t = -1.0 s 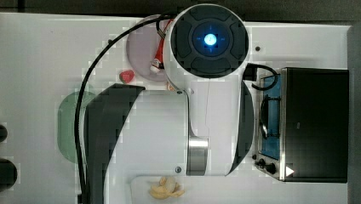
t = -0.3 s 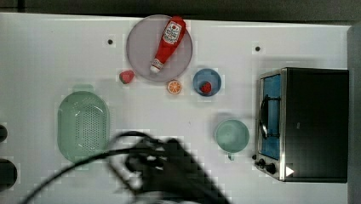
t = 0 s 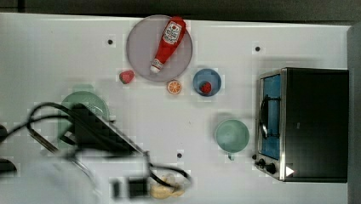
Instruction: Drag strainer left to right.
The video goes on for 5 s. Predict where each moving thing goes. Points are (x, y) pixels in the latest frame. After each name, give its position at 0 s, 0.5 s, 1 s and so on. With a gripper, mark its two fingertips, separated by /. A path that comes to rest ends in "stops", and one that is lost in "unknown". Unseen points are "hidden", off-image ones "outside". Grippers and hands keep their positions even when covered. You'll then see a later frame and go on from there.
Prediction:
green oval strainer: (84, 127) (84, 127) (84, 127) (84, 127) (84, 127) (85, 128) (99, 129) (119, 128) (140, 127) (161, 123) (182, 125)
gripper: (139, 160)/(104, 129) (86, 155)/(62, 132) (66, 155)/(54, 130) (92, 148)/(91, 123) (98, 144)/(98, 122) (103, 143)/(103, 121) (114, 137)/(115, 114) (138, 139)/(139, 116) (158, 138)/(159, 115) (179, 132)/(181, 110) (200, 136)/(200, 114)

